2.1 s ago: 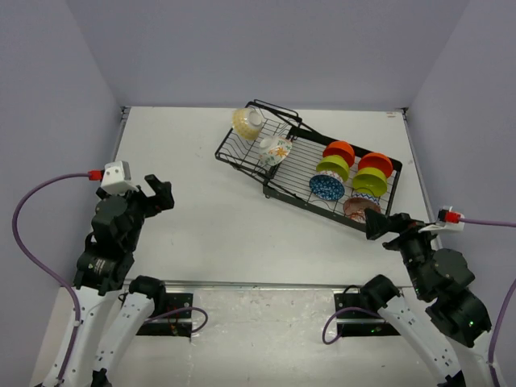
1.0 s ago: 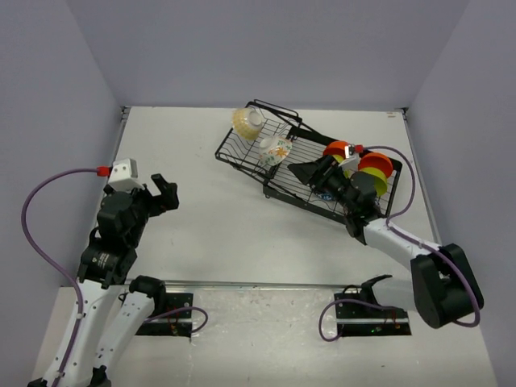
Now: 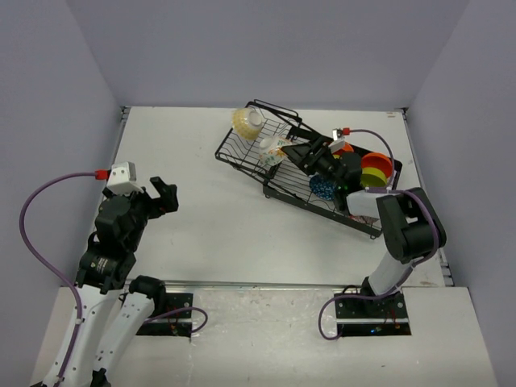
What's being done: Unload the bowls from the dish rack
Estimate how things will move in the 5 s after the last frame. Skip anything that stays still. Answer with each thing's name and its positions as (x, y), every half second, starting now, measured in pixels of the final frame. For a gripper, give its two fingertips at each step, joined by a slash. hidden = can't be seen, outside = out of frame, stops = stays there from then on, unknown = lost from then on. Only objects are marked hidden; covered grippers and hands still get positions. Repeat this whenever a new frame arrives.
white floral bowl: (276, 150) (276, 150) (276, 150) (276, 150) (276, 150) (275, 149) (273, 148) (271, 148) (268, 143) (250, 139) (229, 165)
robot's left gripper: (144, 191)/(174, 185) (145, 191)/(175, 185) (145, 191)/(175, 185) (145, 191)/(175, 185) (145, 191)/(176, 185) (146, 191)/(176, 186) (146, 191)/(176, 186) (145, 191)/(176, 186) (144, 191)/(175, 185) (143, 191)/(174, 185) (132, 125)/(167, 125)
robot's right gripper: (283, 148)/(289, 156) (280, 148)/(285, 156) (278, 147)/(282, 154) (277, 146)/(279, 153) (276, 146)/(277, 152) (275, 149)/(275, 151) (273, 147)/(273, 148) (271, 146)/(271, 146) (267, 140)/(267, 140) (252, 129)/(253, 128) (227, 202)/(228, 201)

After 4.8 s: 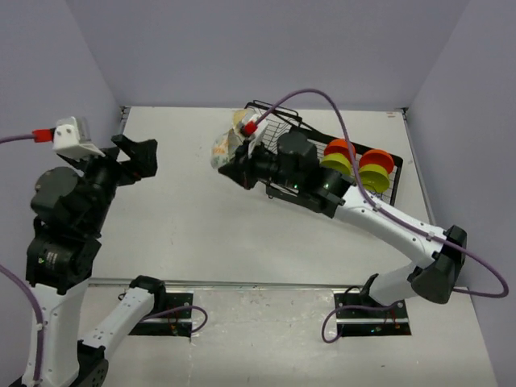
white floral bowl: (225, 151) (237, 195) (232, 184) (230, 182) (230, 179) (209, 163) (192, 161) (185, 160) stops
robot's left gripper: (121, 146)/(155, 140) (192, 159)/(216, 161) (209, 177)/(227, 181) (213, 176)/(213, 176) (216, 181)/(216, 181) (189, 166)/(190, 166) (171, 164)/(171, 164) (171, 171)/(178, 163) (155, 136)/(172, 117) (229, 127)/(235, 115) (231, 114)/(235, 104)
robot's right gripper: (221, 167)/(222, 166) (237, 222)/(237, 221) (234, 211)/(234, 210) (229, 205)/(229, 204) (224, 201)/(224, 200) (227, 195)/(239, 163) (279, 193)/(307, 171) (280, 206)/(305, 183) (289, 204)/(315, 182) (288, 206)/(314, 184) (285, 209)/(310, 185)

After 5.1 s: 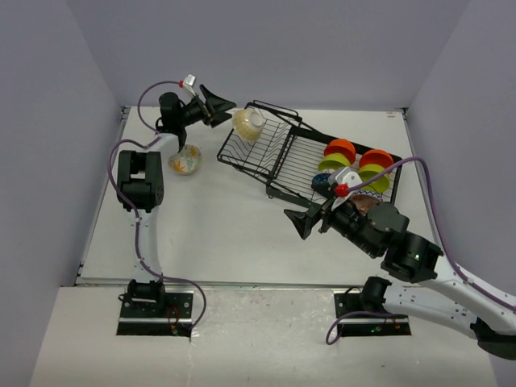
robot's left gripper: (231, 115)/(235, 105) (232, 115)/(235, 105) (236, 116)/(239, 107) (238, 120)/(239, 111) (239, 121)/(239, 113) (240, 121)/(240, 114) (240, 120)/(240, 115) (241, 119)/(240, 116) (243, 118)/(242, 116) (244, 117)/(244, 116) (248, 115)/(248, 114)

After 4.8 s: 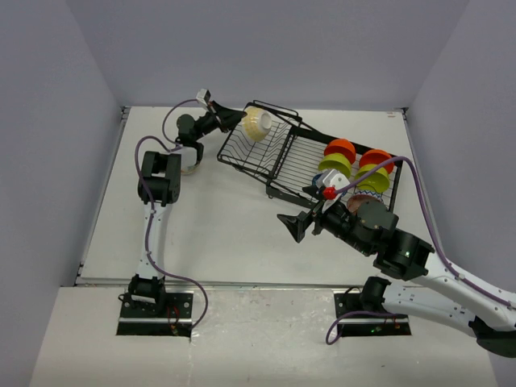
yellow patterned bowl: (256, 123) (258, 123) (260, 123) (259, 122) (262, 122) (266, 108) (211, 86) hidden hidden hidden (186, 156)
robot's left gripper: (247, 115)/(246, 114) (250, 115)/(249, 113) (253, 115)/(252, 113) (253, 113)/(253, 113) (255, 113)/(255, 113) (267, 106)/(267, 106) (223, 64)/(223, 64) (186, 138)/(186, 138) (190, 149)/(191, 149) (195, 145)/(195, 145) (194, 151)/(194, 151)
robot's right gripper: (278, 214)/(301, 188) (278, 214)/(301, 188) (278, 214)/(301, 189) (279, 214)/(302, 189) (279, 214)/(302, 189) (279, 214)/(302, 189) (285, 209)/(310, 186) (289, 205)/(315, 183) stops

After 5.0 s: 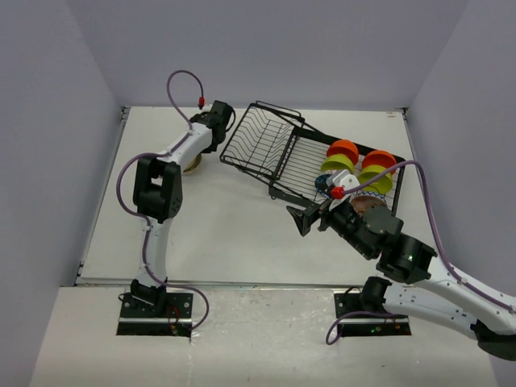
blue patterned bowl: (332, 185) (332, 185) (332, 185) (332, 185) hidden hidden hidden hidden hidden (327, 153) (294, 173)
robot's left gripper: (194, 151)/(194, 151) (194, 151)/(196, 151) (185, 143)/(195, 143) (153, 163)/(184, 153) (141, 196)/(173, 188) (143, 197)/(174, 189) (147, 196)/(177, 189) (147, 196)/(178, 190) (148, 196)/(179, 190) (155, 193)/(185, 189) (243, 179)/(270, 189)
robot's right gripper: (287, 205)/(314, 184) (287, 206)/(314, 184) (286, 206)/(313, 184) (290, 199)/(318, 180) (315, 191)/(340, 173) (330, 183)/(345, 167) (333, 175)/(340, 168) (342, 173)/(343, 172) (345, 172)/(346, 171) (352, 153)/(353, 153) (311, 165)/(312, 165)

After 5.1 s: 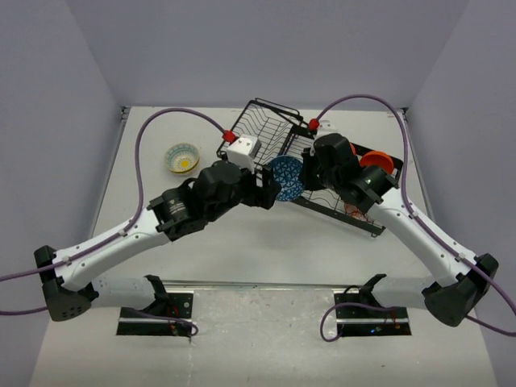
blue patterned bowl: (285, 178) (278, 186) (232, 188) (173, 192) (147, 196) stops
red-brown bowl with blue zigzag outside: (364, 206) (364, 206) hidden (364, 206) (364, 206) hidden (364, 206) (364, 206) (364, 206) (364, 205) (371, 190)
robot's left gripper: (254, 177)/(279, 186) (259, 181)/(260, 181) (161, 179)/(162, 178) (135, 214)/(135, 213) (138, 212)/(147, 198) (119, 192)/(138, 170) (154, 190)/(182, 185) (160, 194)/(189, 191) stops
robot's right gripper: (301, 176)/(302, 176) (293, 186)/(294, 186) (287, 183)/(315, 179) (320, 191)/(349, 186) (332, 196)/(363, 191) (336, 199)/(368, 189) (346, 206)/(366, 186) (358, 203)/(369, 191) (368, 194)/(371, 191) (375, 193)/(376, 192) (382, 180)/(382, 180)

